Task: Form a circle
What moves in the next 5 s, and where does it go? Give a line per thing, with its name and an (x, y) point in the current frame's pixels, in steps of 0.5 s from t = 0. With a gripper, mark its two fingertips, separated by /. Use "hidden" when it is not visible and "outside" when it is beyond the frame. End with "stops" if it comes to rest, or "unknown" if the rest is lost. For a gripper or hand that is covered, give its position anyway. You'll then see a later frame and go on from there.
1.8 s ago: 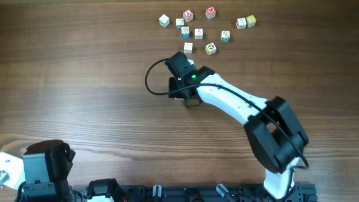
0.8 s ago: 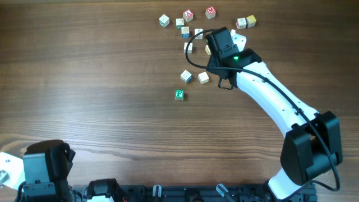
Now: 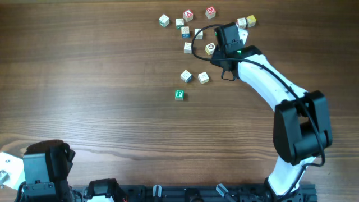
robot's right gripper: (223, 57)/(223, 57) (213, 62)/(213, 62) (210, 68)/(211, 68) (208, 70)/(208, 70) (205, 71)/(205, 72) (209, 75)/(209, 75) (207, 76)/(208, 76) (206, 76)/(206, 76) (205, 75)/(206, 75) (205, 76)/(205, 76) (208, 77)/(208, 77)

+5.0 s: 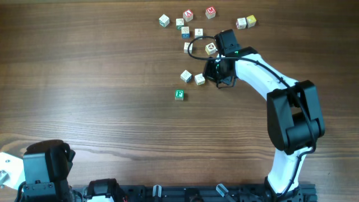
robot's right gripper: (208, 77)/(208, 77) (214, 85)/(214, 85) (209, 82)/(209, 82) (207, 81)/(207, 81) (206, 81)/(206, 81) (205, 80)/(206, 80) (205, 79)/(205, 79) (206, 80)/(206, 80) (204, 80)/(204, 80) (204, 74)/(204, 74) (205, 72)/(205, 72)

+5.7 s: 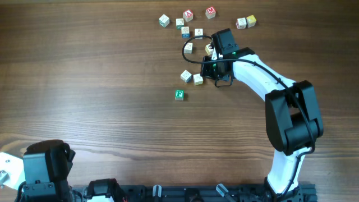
robot's right gripper: (204, 73)/(204, 73) (203, 73)/(203, 74) (202, 74)/(202, 74) (207, 80)/(207, 80) (203, 82)/(204, 82) (203, 81)/(203, 81) (205, 73)/(205, 73) (205, 73)/(205, 73) (201, 73)/(201, 74) stops

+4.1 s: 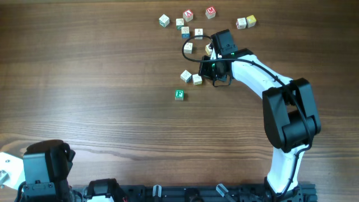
robot's right gripper: (201, 73)/(201, 73) (200, 73)/(200, 73) (203, 78)/(204, 78) (204, 83)/(204, 84) (202, 83)/(202, 83) (202, 83)/(202, 83) (210, 85)/(210, 86) (180, 94)/(195, 97) (172, 91)/(193, 96) (174, 98)/(183, 100) (176, 94)/(184, 96)

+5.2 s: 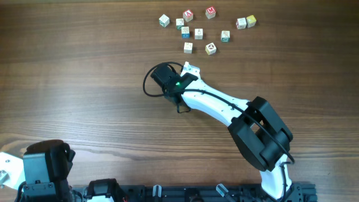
robot's right gripper: (179, 92)/(186, 94) (182, 90)/(189, 93) (182, 90)/(189, 92) (183, 88)/(190, 91) (181, 88)/(191, 92) (179, 91)/(192, 94) (180, 82)/(193, 85) (178, 89)/(196, 92) (181, 84)/(195, 88) (183, 87)/(190, 89) (183, 87)/(190, 88)

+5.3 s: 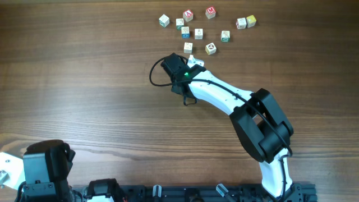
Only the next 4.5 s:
robot's right gripper: (183, 87)/(190, 88) (184, 86)/(191, 88) (181, 85)/(194, 89) (185, 83)/(200, 87) (238, 71)/(242, 73) (212, 89)/(212, 89) (197, 96)/(197, 96) (197, 105)/(197, 105) (194, 105)/(194, 105) (193, 102)/(193, 102)

